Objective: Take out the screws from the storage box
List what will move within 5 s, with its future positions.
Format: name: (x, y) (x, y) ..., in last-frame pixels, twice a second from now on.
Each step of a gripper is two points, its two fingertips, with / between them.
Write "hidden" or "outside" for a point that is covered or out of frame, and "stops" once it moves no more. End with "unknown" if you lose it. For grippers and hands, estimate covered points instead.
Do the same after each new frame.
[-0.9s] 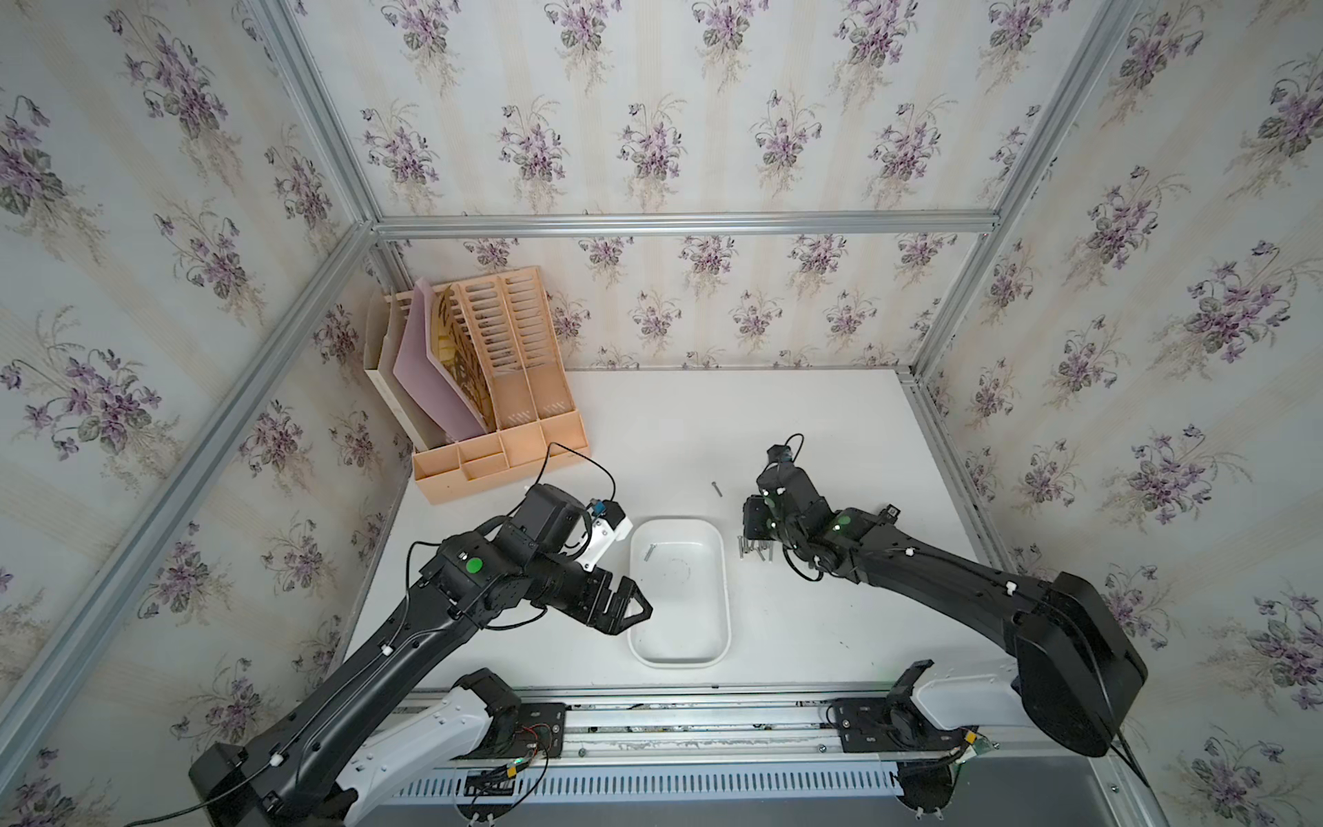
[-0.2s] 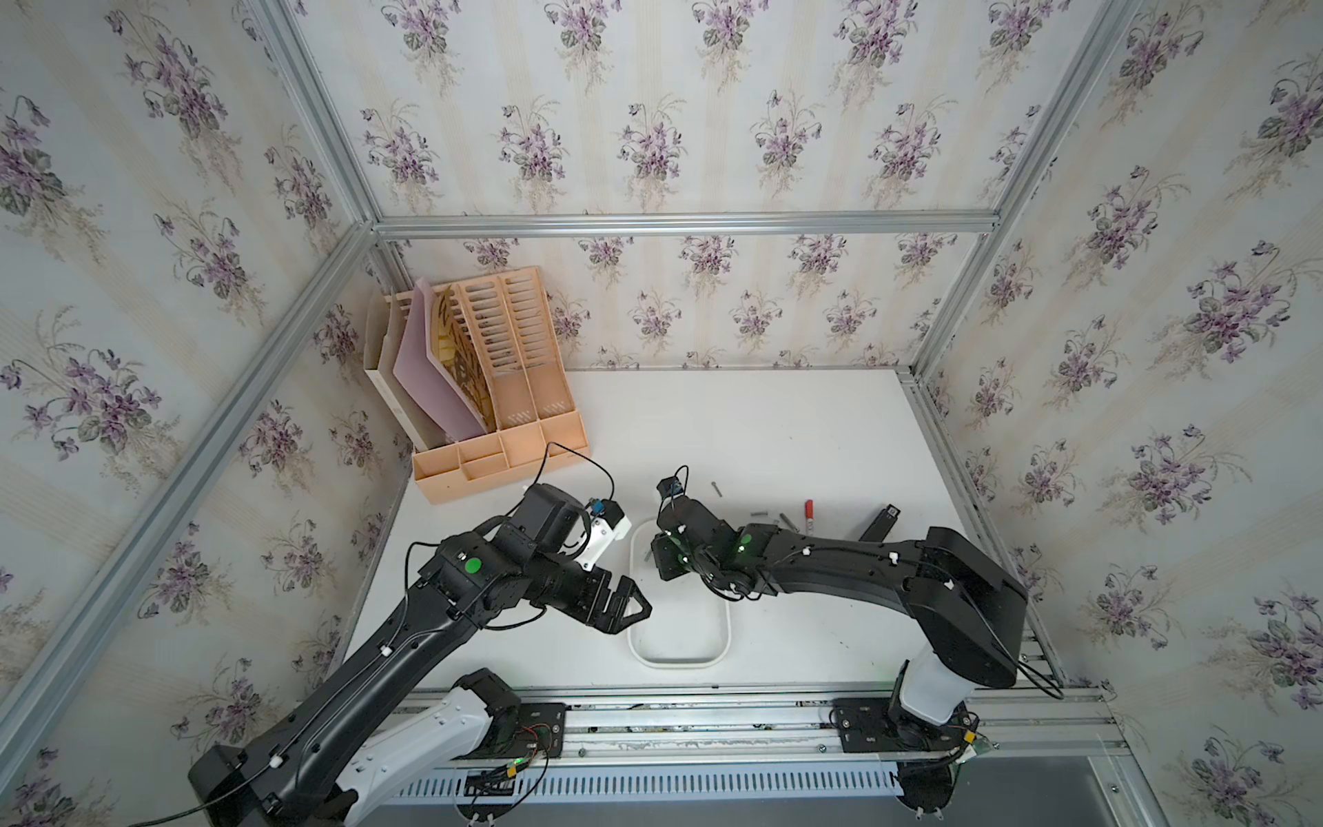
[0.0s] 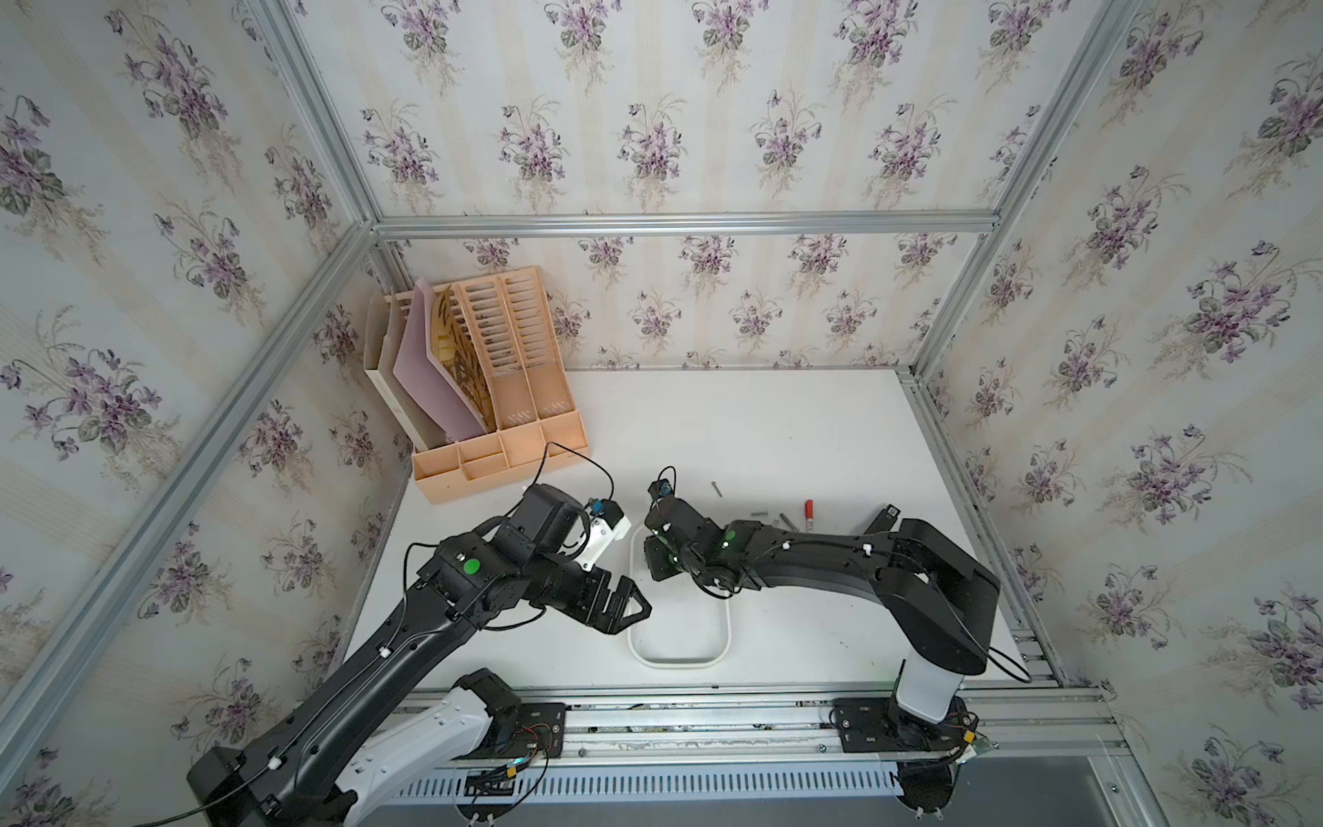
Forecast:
robot's left gripper: (611, 594)/(653, 612) (611, 594)/(652, 612) (611, 594)/(652, 612) (611, 594)/(652, 613) (611, 594)/(652, 613) (611, 594)/(652, 613) (611, 594)/(653, 612) (611, 594)/(652, 612) (611, 594)/(652, 612) (563, 554)/(612, 573) (500, 508)/(559, 506)
robot's right gripper: (646, 550)/(660, 545) (647, 552)/(661, 548) (646, 553)/(659, 549) (652, 547)/(653, 547) (660, 545)/(661, 544) (722, 503)/(723, 503) (753, 510)/(754, 511) (748, 518)/(750, 518) (742, 518)/(758, 520) (774, 480)/(804, 488) (828, 462)/(884, 480)

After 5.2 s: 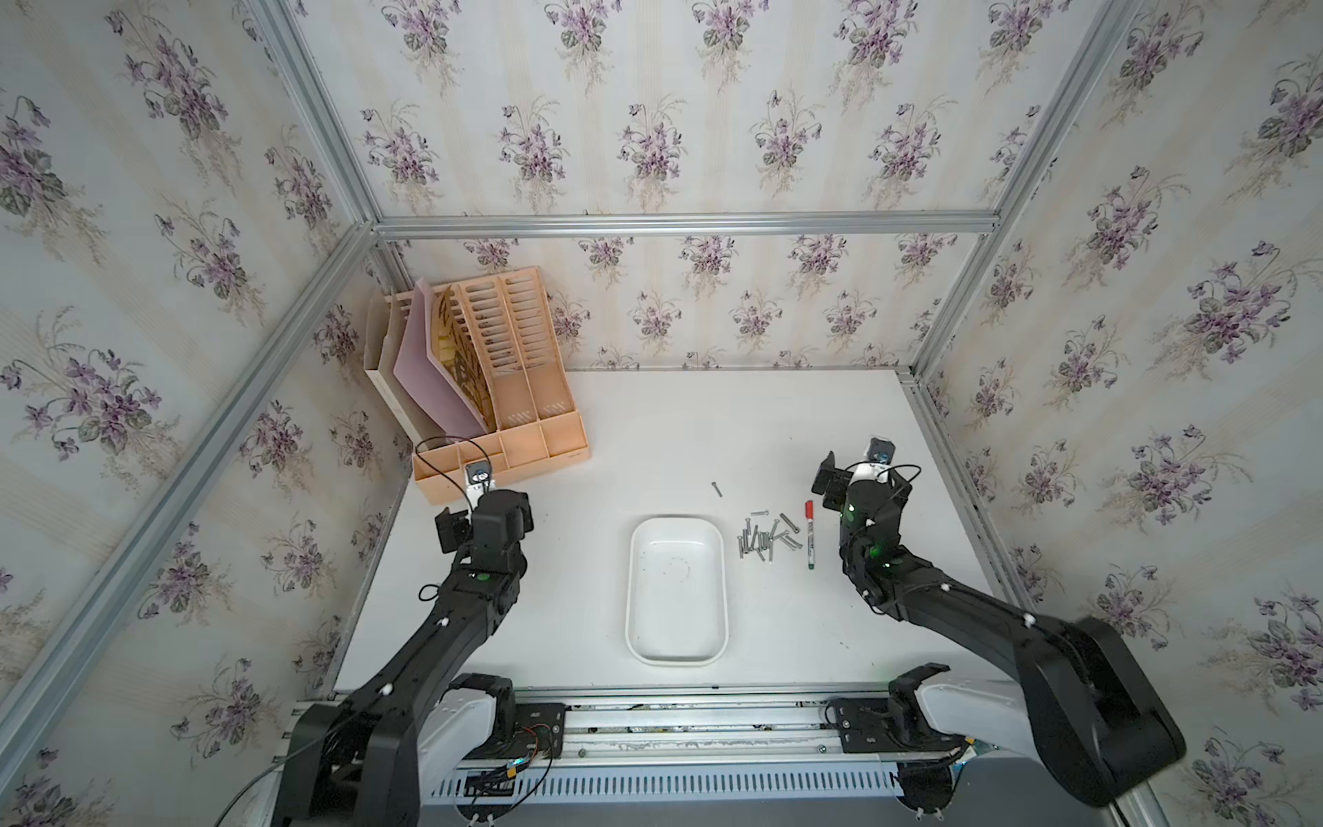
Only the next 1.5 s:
robot's left gripper: (455, 509)/(510, 494) (468, 499)/(519, 486) (490, 490)/(539, 485) (498, 479)/(548, 477)
robot's right gripper: (829, 455)/(884, 467) (821, 473)/(877, 469) (848, 478)/(902, 483) (836, 471)/(887, 473)

